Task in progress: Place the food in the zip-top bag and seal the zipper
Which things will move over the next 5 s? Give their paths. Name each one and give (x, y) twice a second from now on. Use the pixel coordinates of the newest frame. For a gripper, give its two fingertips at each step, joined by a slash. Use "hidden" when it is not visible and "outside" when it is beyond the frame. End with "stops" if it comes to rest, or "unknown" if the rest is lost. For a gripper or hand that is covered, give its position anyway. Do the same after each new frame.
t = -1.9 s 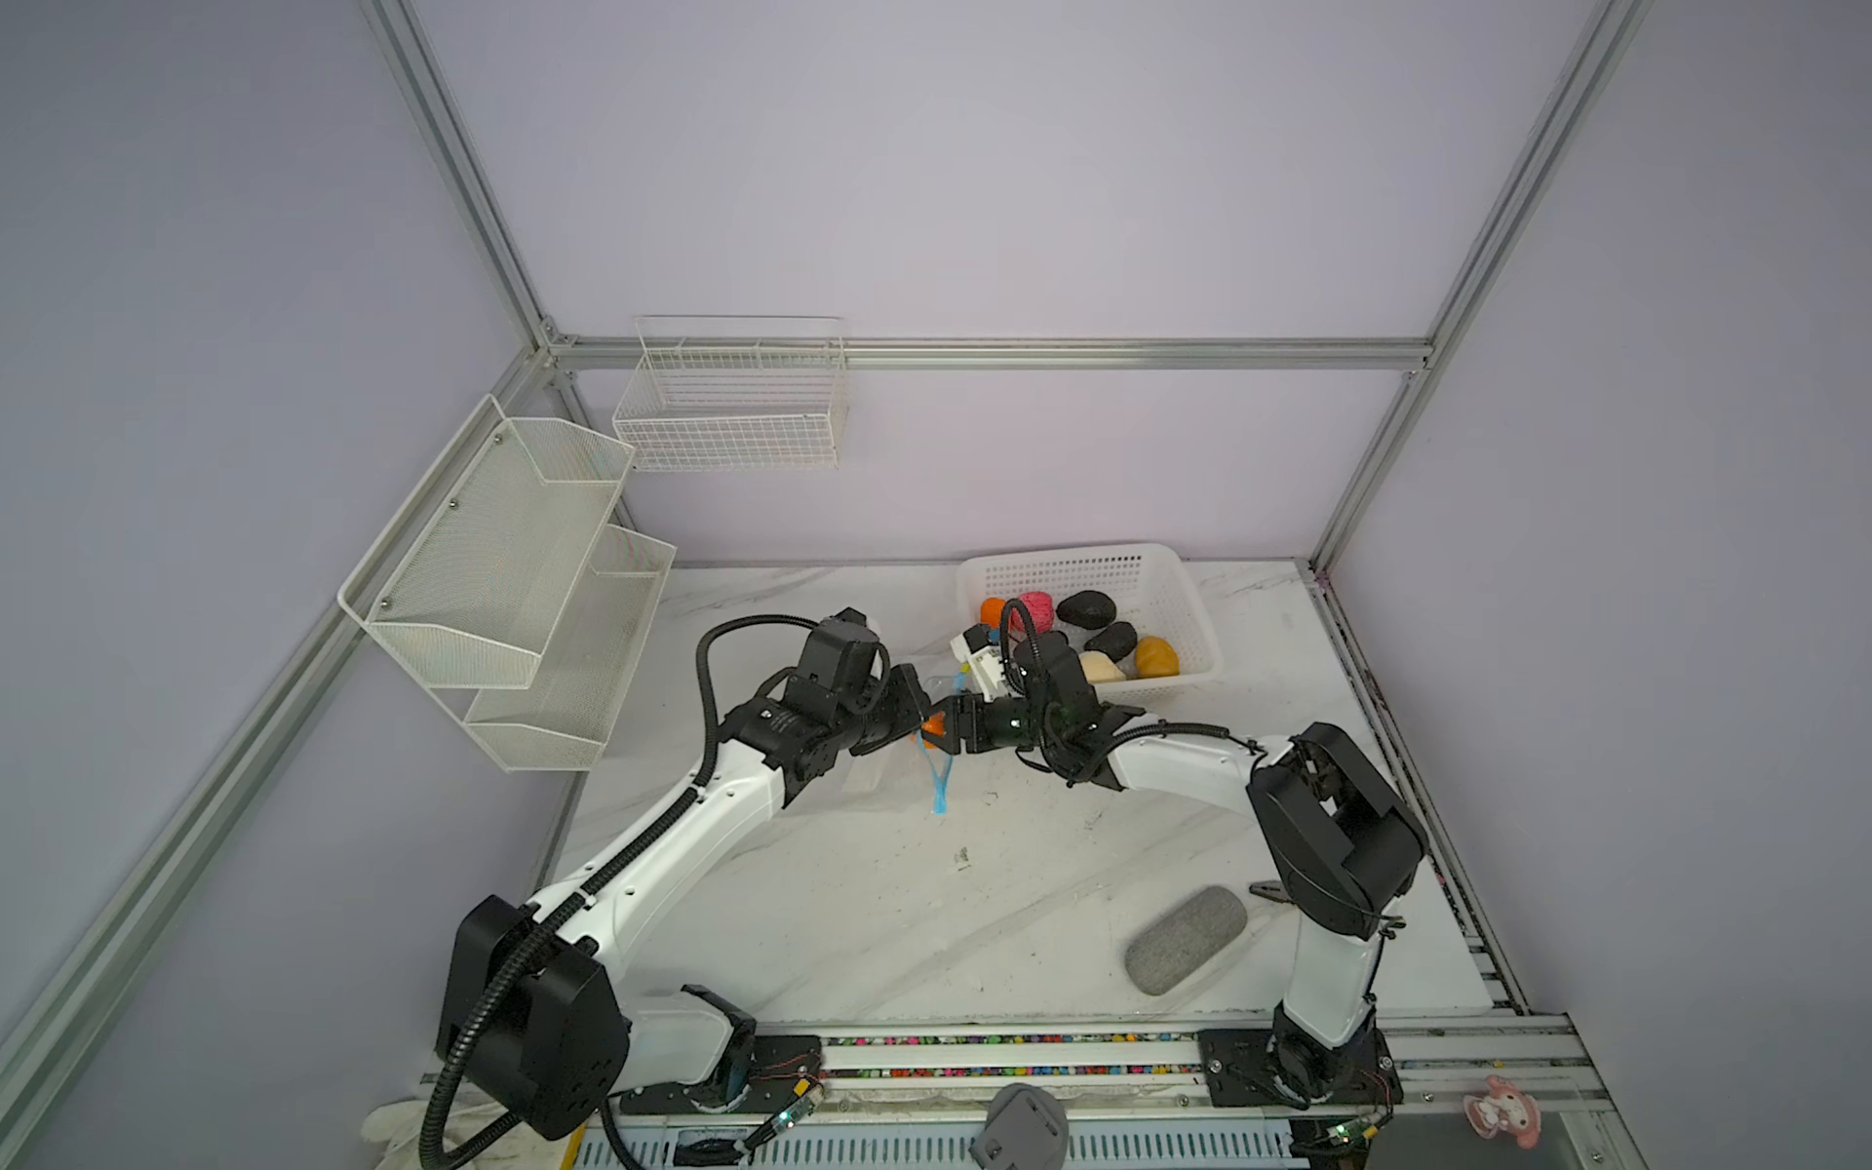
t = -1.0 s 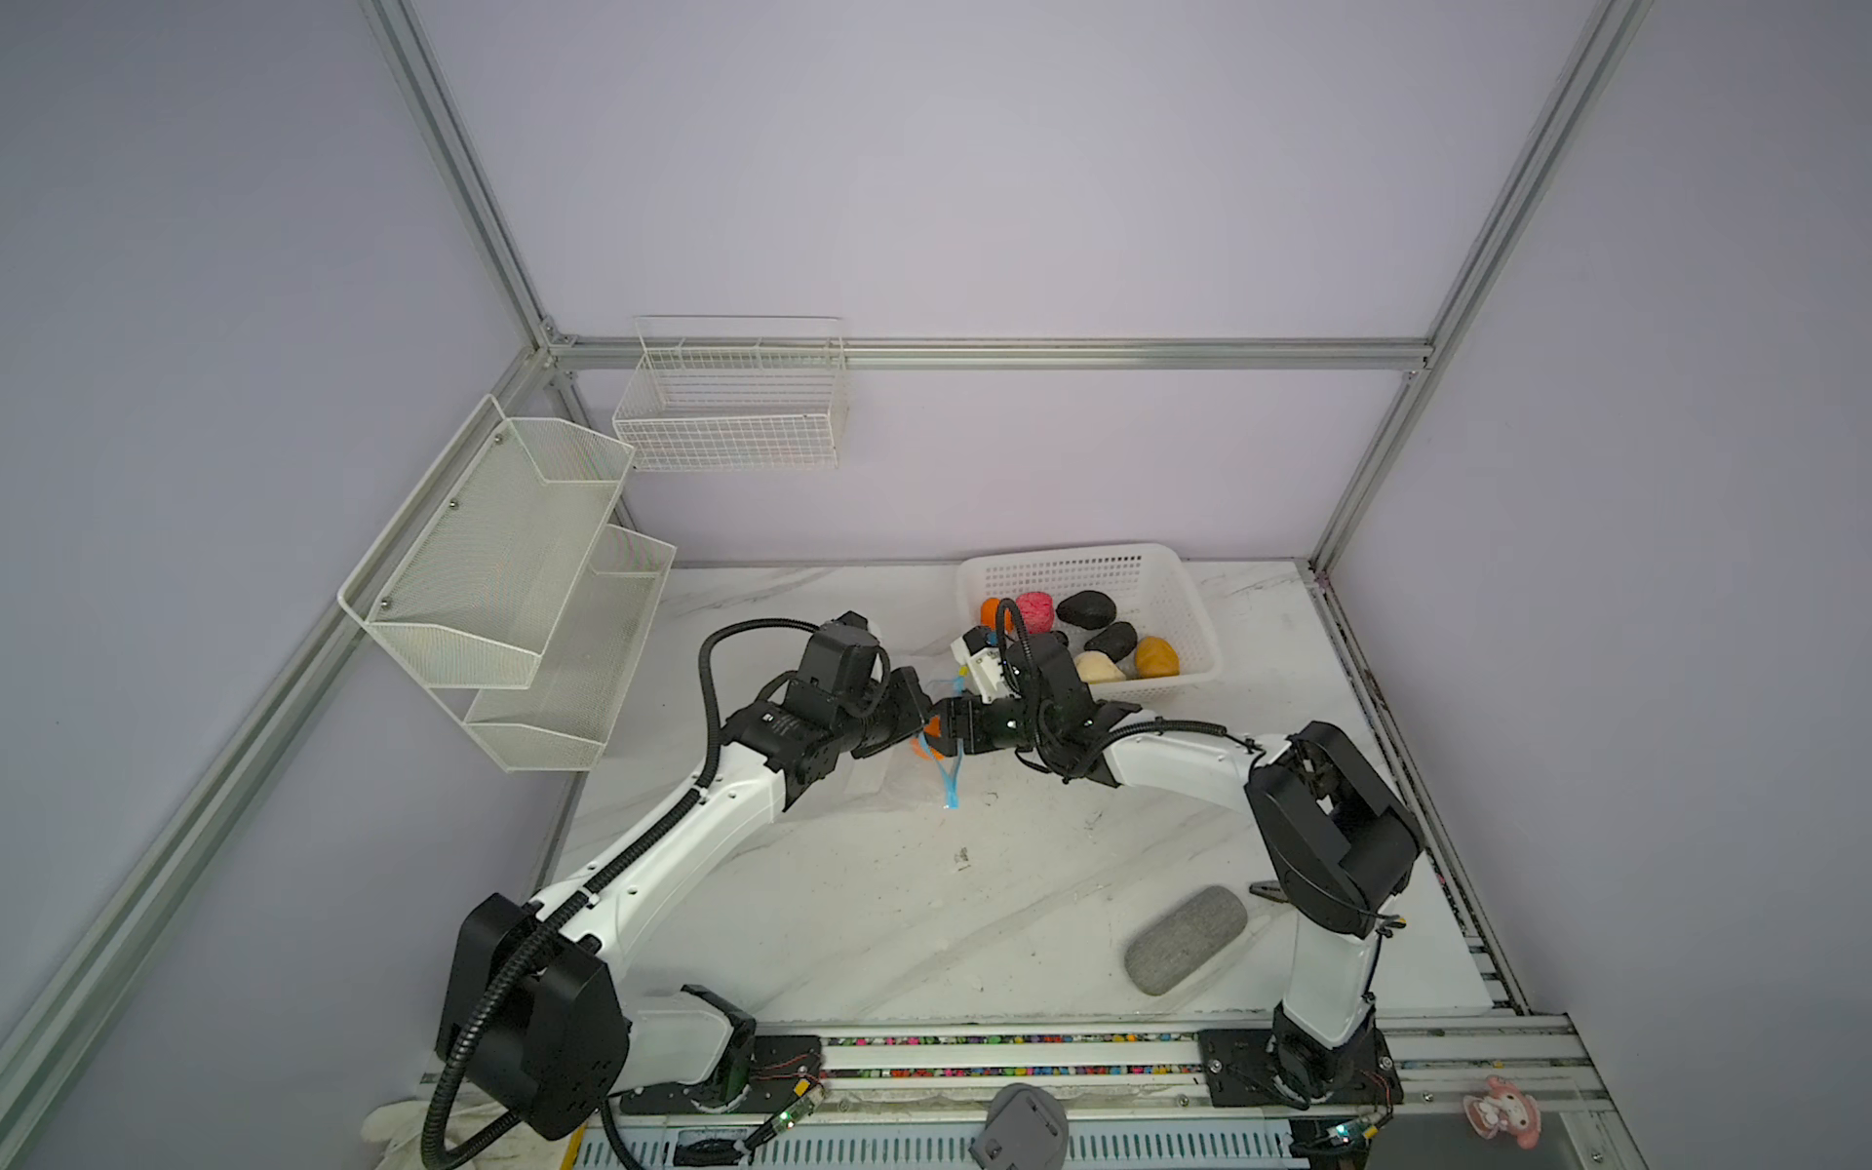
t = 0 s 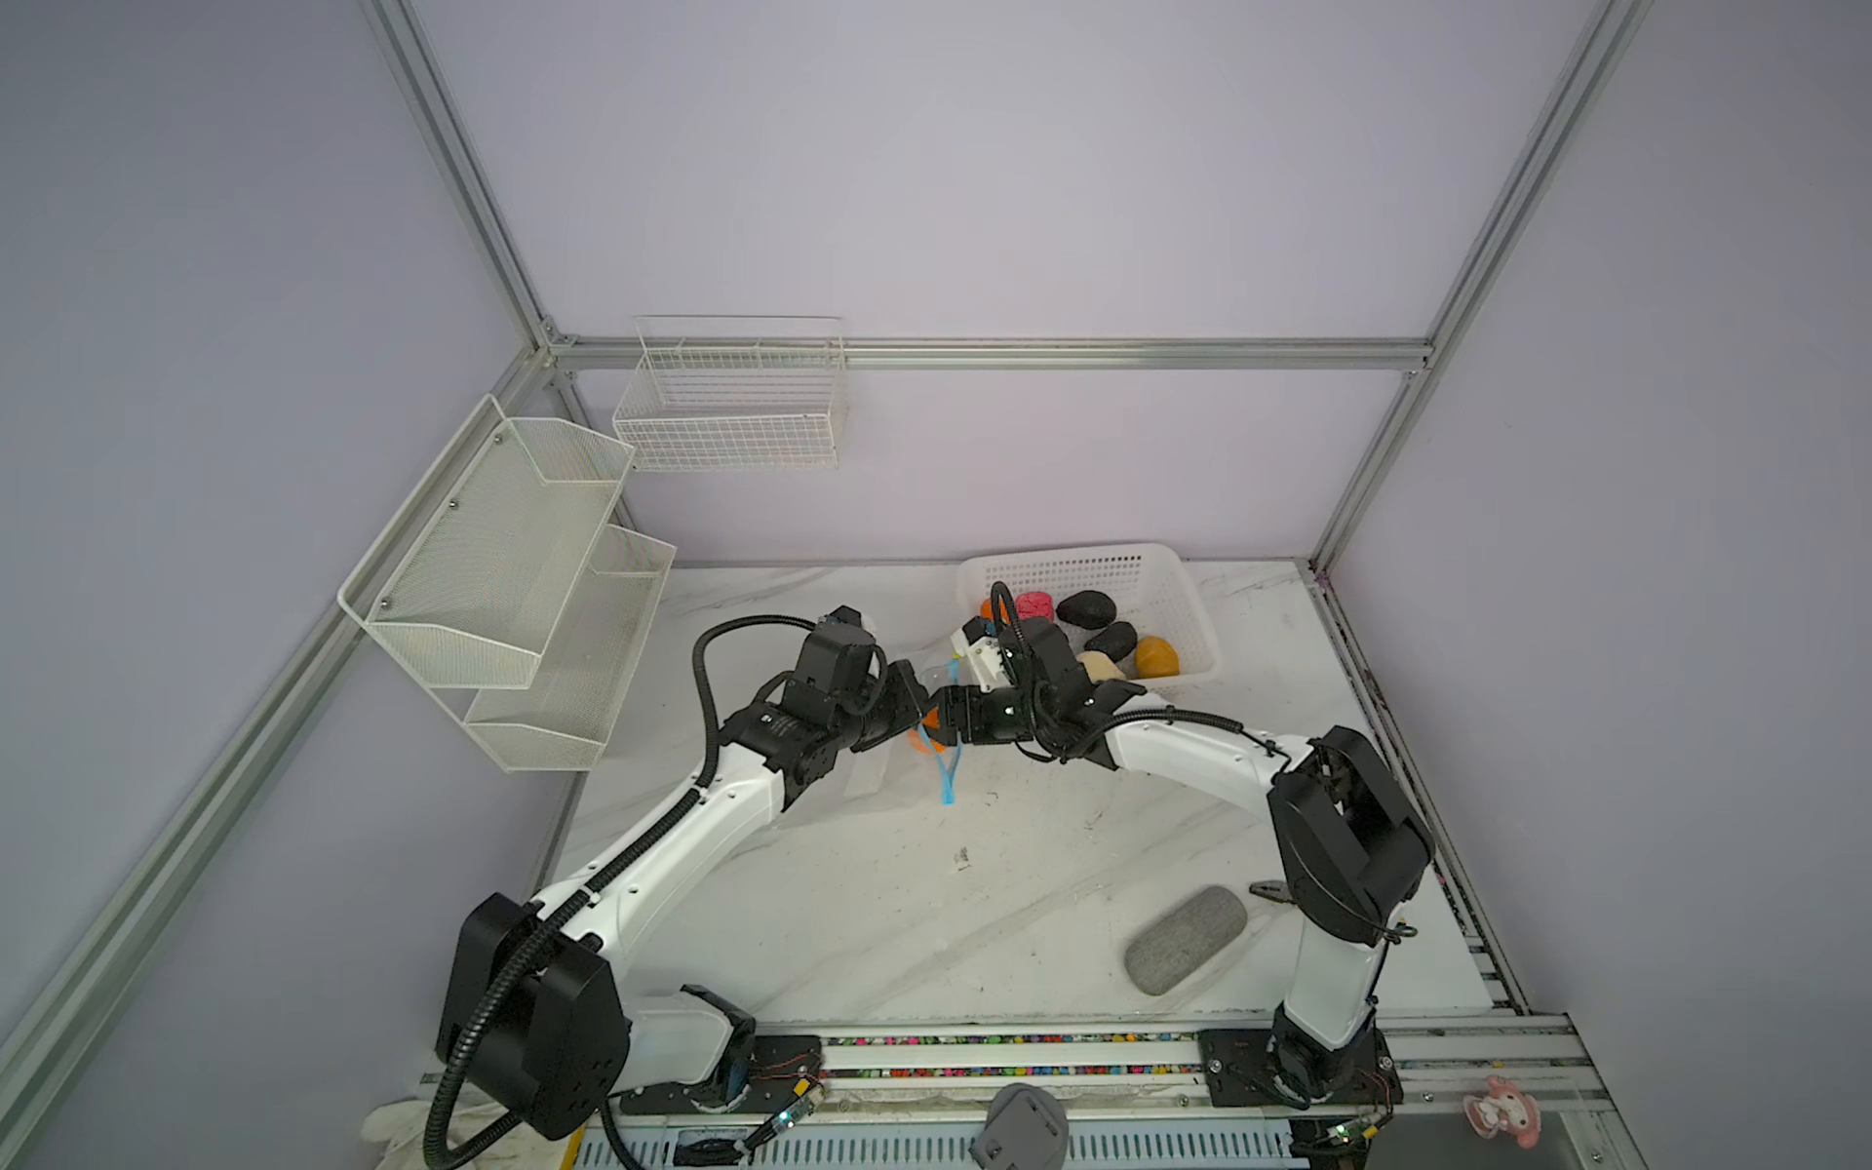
small orange toy food: (933, 725) (931, 723) (930, 722) (910, 731) (872, 746) hidden hidden hidden hidden hidden hidden
robot's right gripper: (909, 721)/(945, 722) (911, 721)/(943, 723) (912, 721)/(943, 725) (898, 718)/(925, 725) (898, 719)/(935, 727) (902, 717)/(939, 724) (933, 693)/(971, 695) (997, 630)/(1037, 631) (989, 613)/(1021, 613) (984, 610)/(1010, 610) (980, 607)/(1006, 606)

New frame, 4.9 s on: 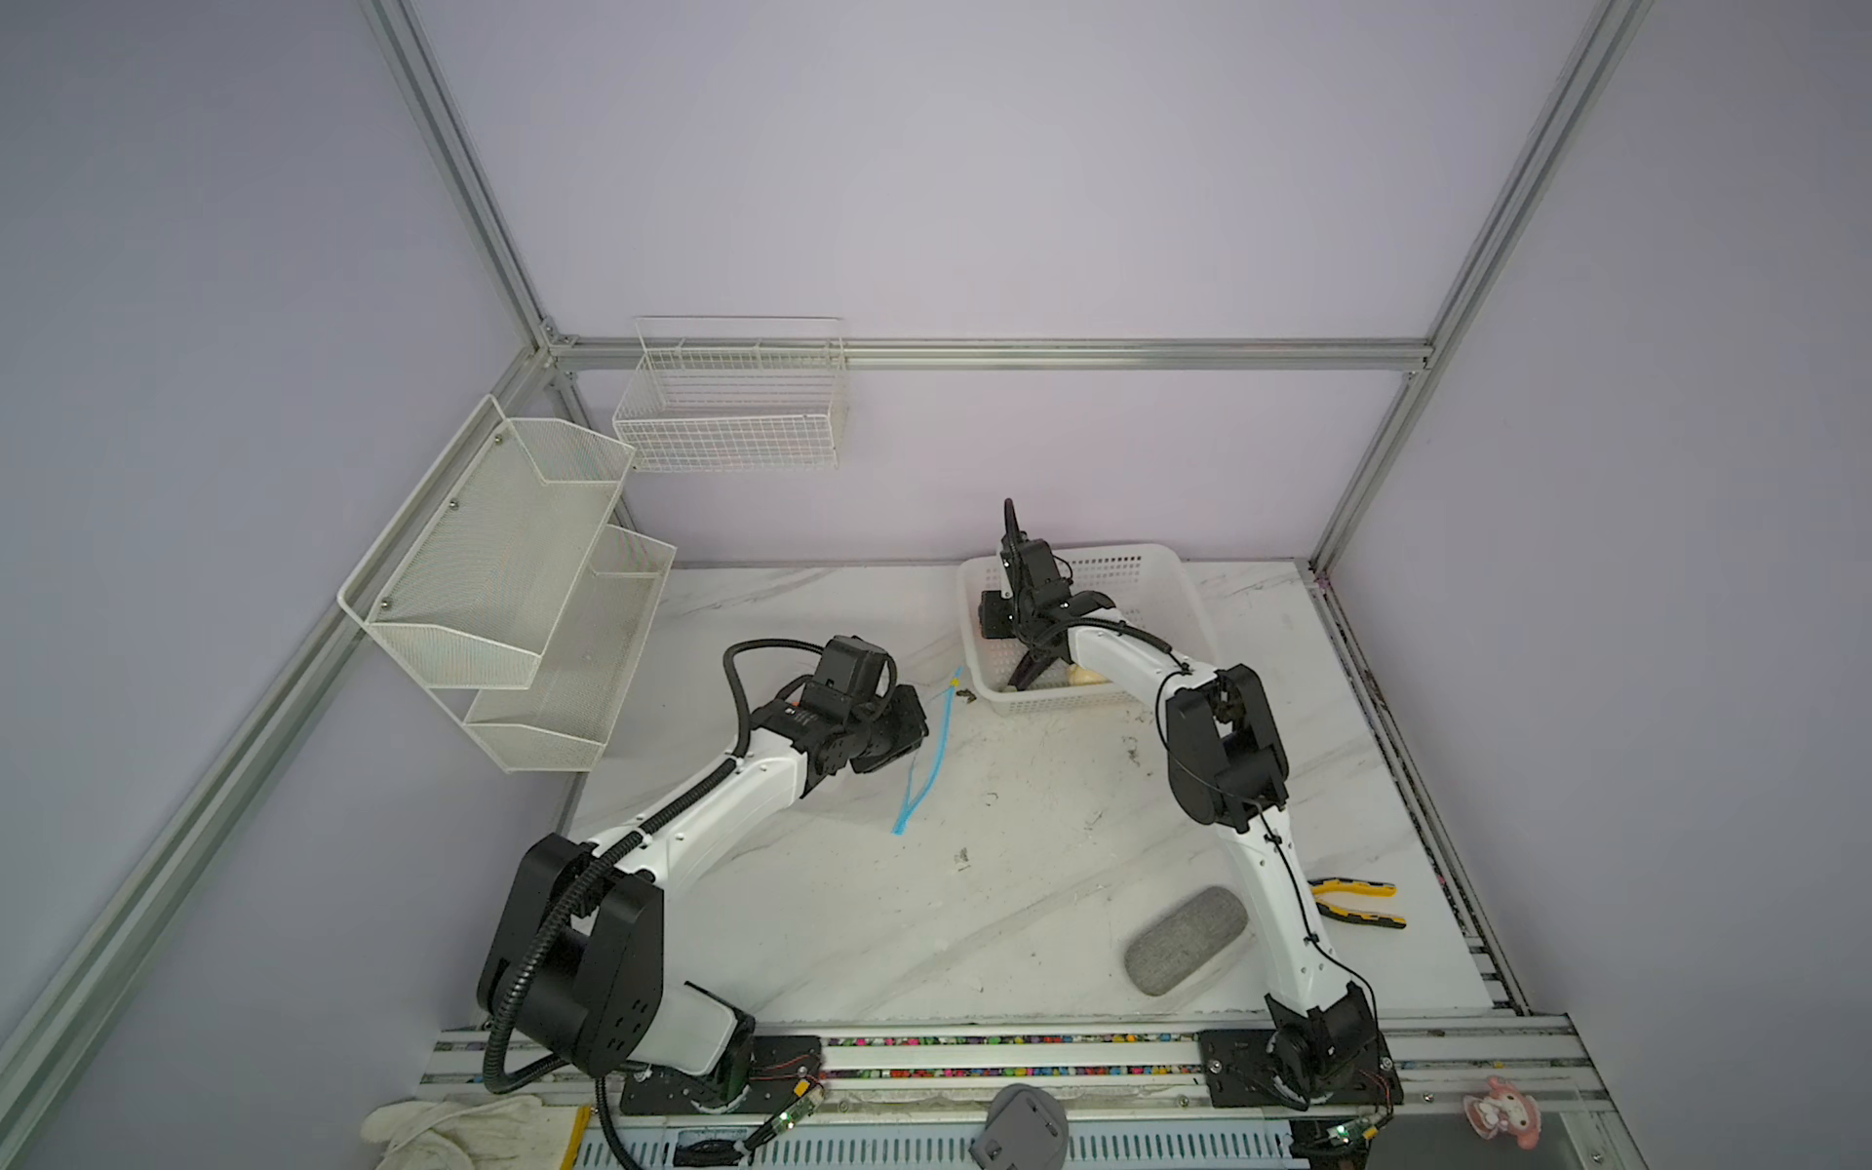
robot's right gripper: (980, 610)/(1006, 609) (977, 606)/(1013, 605) (978, 619)/(1020, 618) (976, 612)/(1016, 613) (978, 609)/(1008, 611) (983, 613)/(1008, 614) (987, 610)/(1011, 612) (991, 612)/(1014, 613) (1007, 603)/(1031, 604) (1011, 619)/(1031, 622) (990, 641)/(1005, 649)

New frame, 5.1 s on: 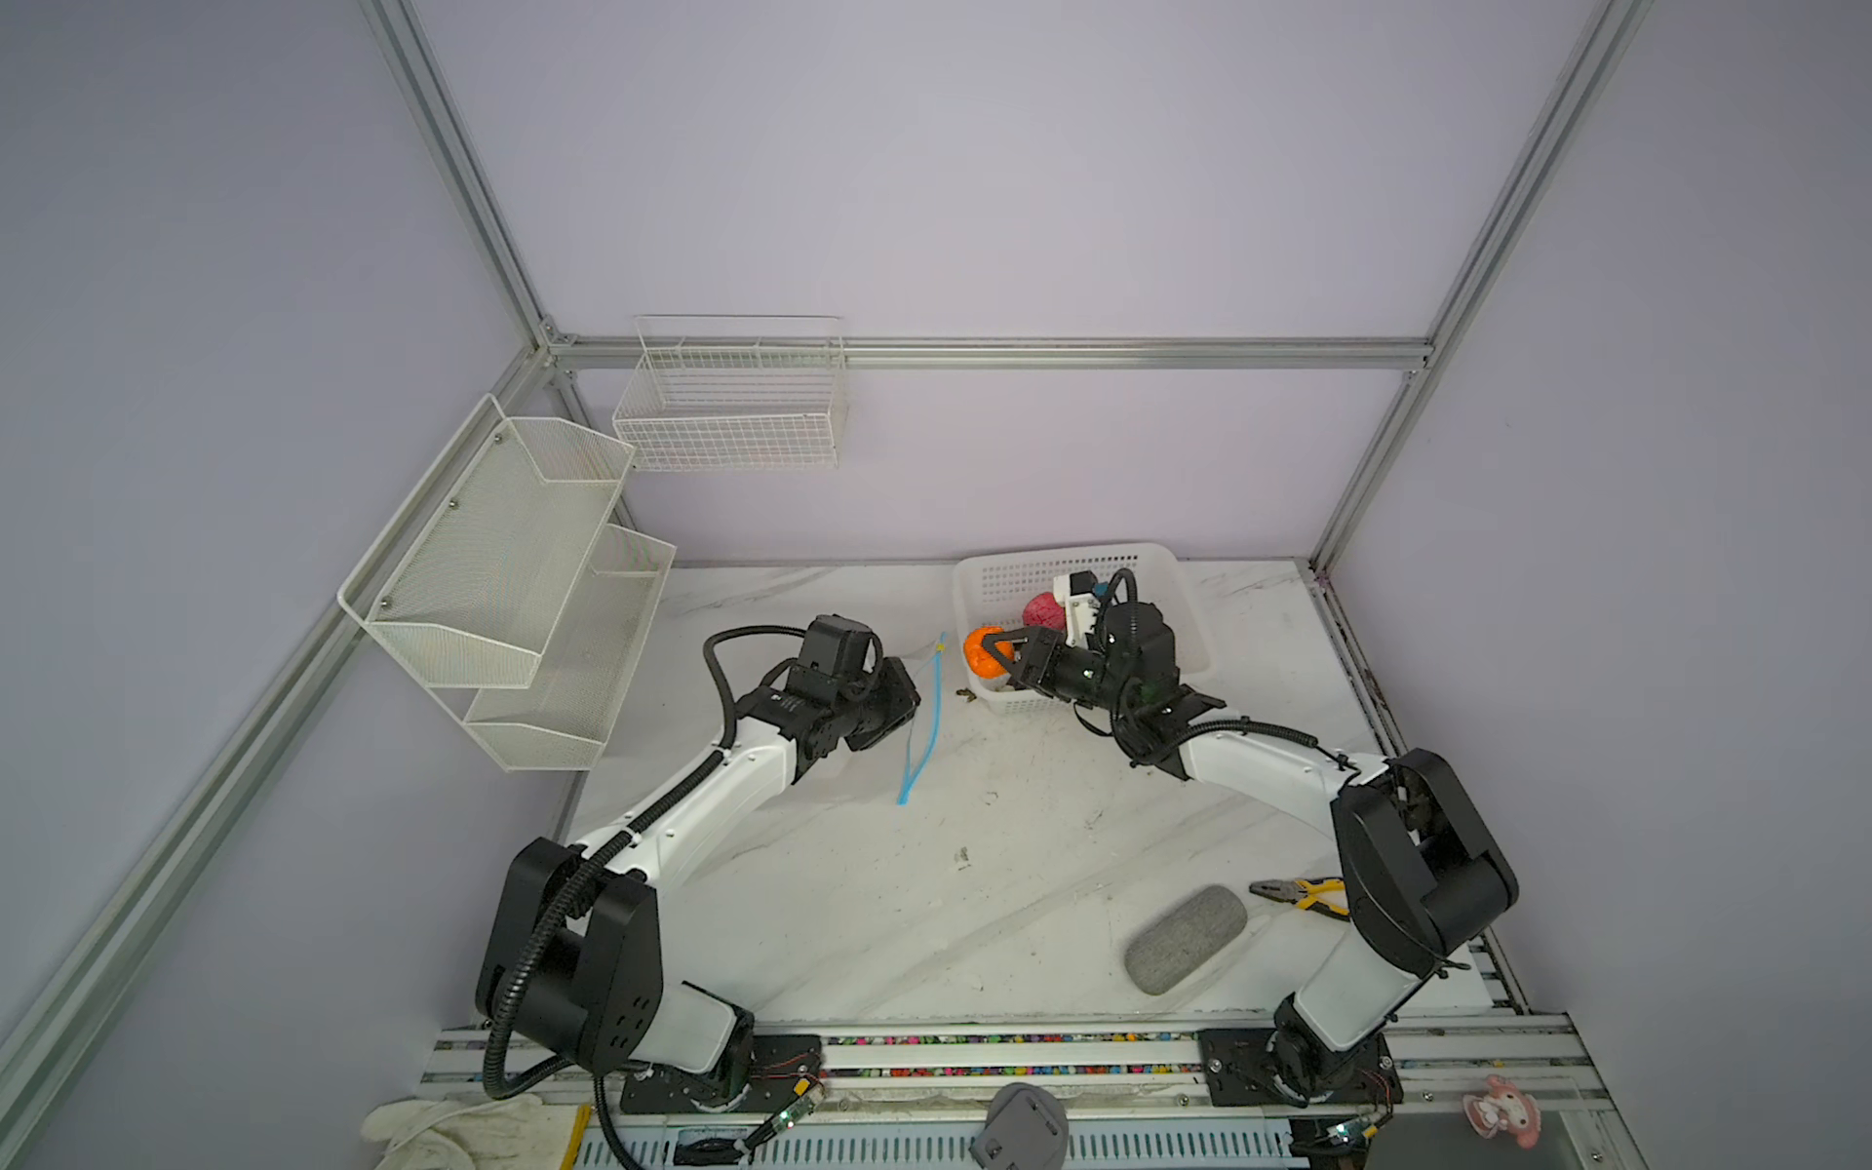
round orange fruit: (986, 652) (971, 658) (948, 676) (942, 673) (935, 682) (929, 692) (912, 702) (834, 743) (812, 756) stops
robot's left gripper: (918, 698)/(919, 698) (921, 675)/(921, 675) (920, 666)/(921, 665) stops
robot's right gripper: (984, 642)/(997, 651) (973, 648)/(981, 662) (948, 663)/(955, 677) (943, 663)/(950, 676) (932, 679)/(943, 692) (921, 680)/(936, 690) (920, 683)/(941, 696) (917, 677)/(945, 694) (917, 677)/(945, 694) (930, 653)/(959, 670) (971, 632)/(1008, 638)

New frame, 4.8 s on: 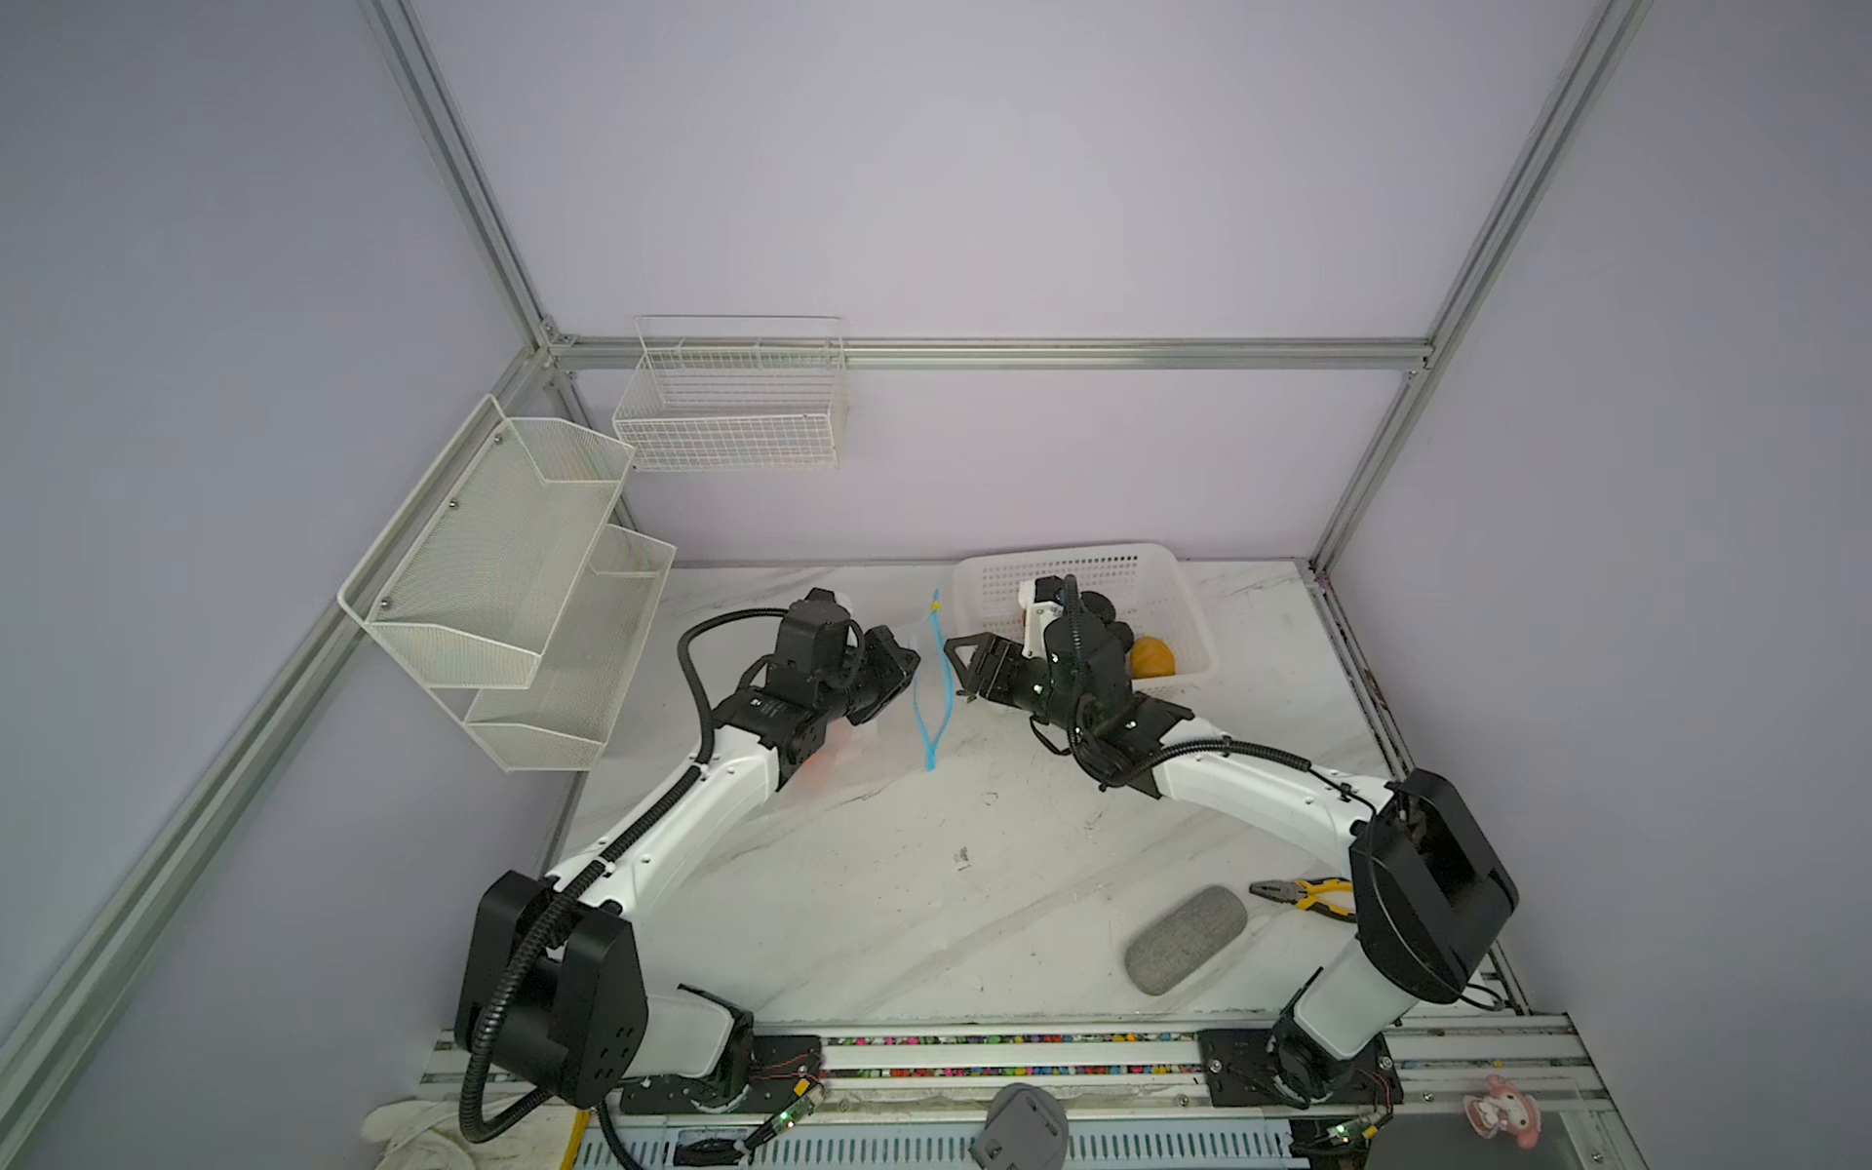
robot's right gripper: (948, 644)/(980, 655) (997, 598)/(1039, 599) (1007, 590)/(1049, 584) (1009, 594)/(1051, 585) (1016, 603)/(1063, 593) (1015, 612)/(1066, 600) stops

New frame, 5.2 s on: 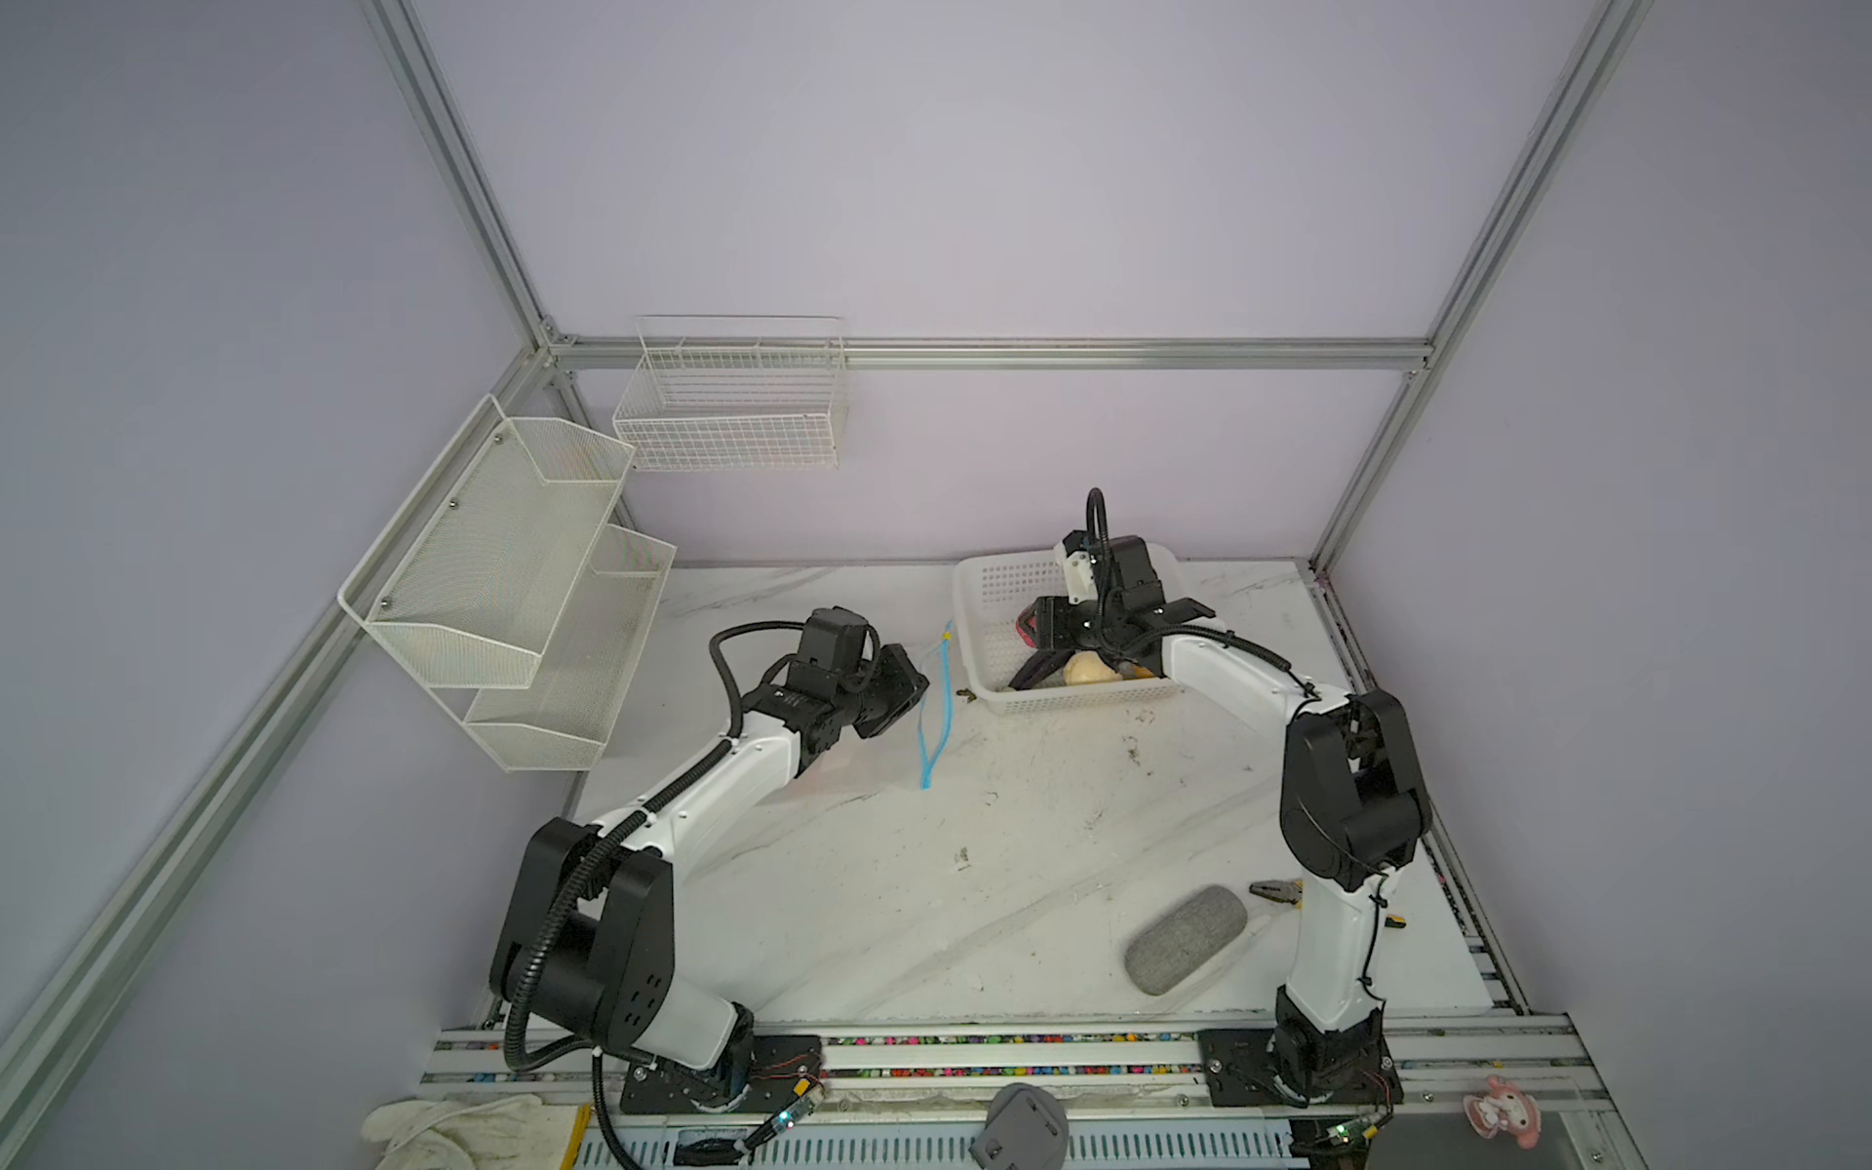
pink-red toy fruit: (1038, 626) (1008, 648) (994, 672) (969, 671) (955, 677) (948, 686) (948, 695) (940, 699) (930, 708) (919, 719) (913, 725)
robot's right gripper: (1021, 622)/(1053, 622) (996, 646)/(1024, 644) (982, 670)/(1004, 670) (958, 664)/(973, 666) (948, 671)/(961, 676) (941, 680)/(953, 685) (941, 688)/(954, 693) (921, 693)/(940, 696) (913, 701)/(936, 702) (907, 718)/(927, 716) (902, 729)/(922, 723)

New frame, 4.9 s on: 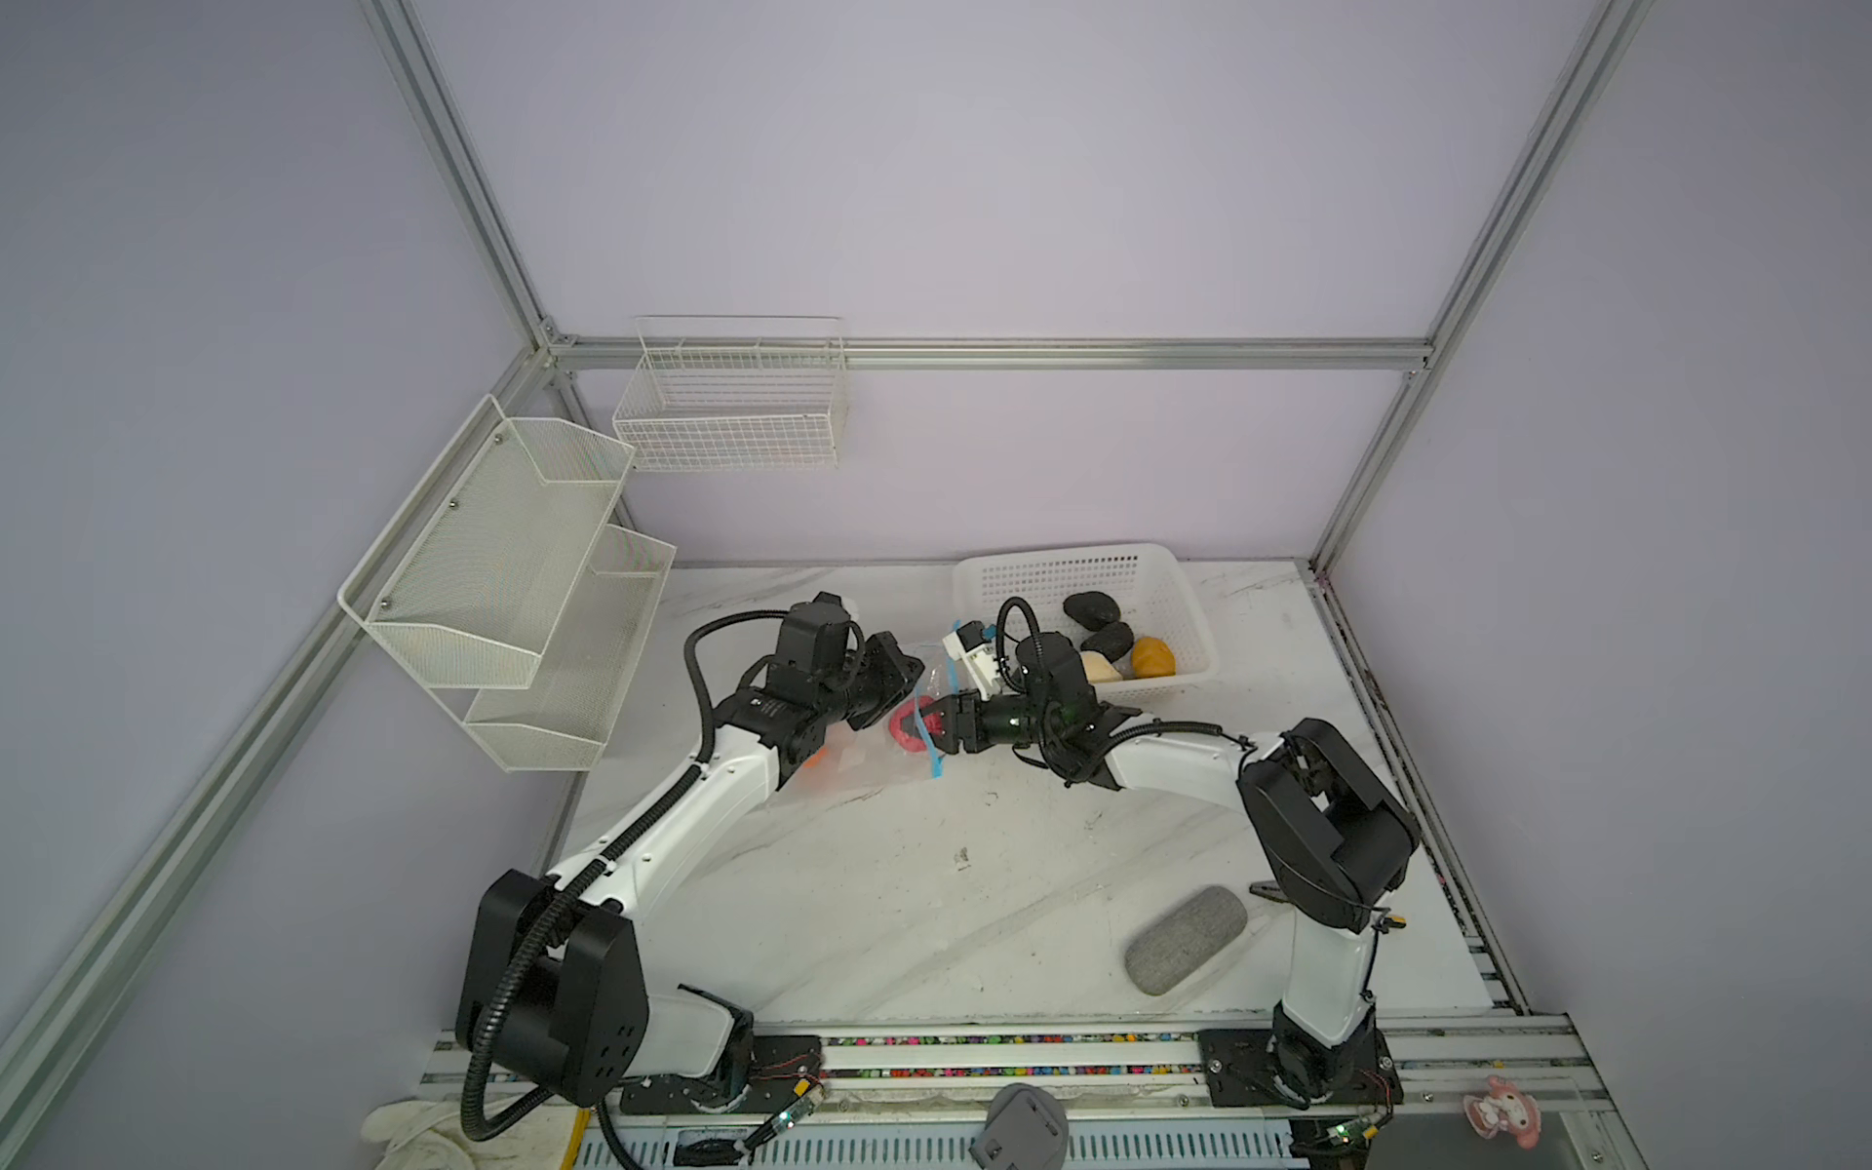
pink-red toy fruit: (913, 725) (913, 725) (856, 725) (840, 728) stops
robot's right gripper: (902, 726)/(921, 720) (901, 728)/(921, 721) (899, 728)/(924, 720) (900, 727)/(925, 721) (922, 709)/(954, 706) (939, 682)/(975, 681) (1010, 614)/(1049, 618) (1023, 629)/(1059, 635) (1028, 630)/(1066, 637) (1015, 624)/(1053, 632) (1012, 628)/(1051, 636)

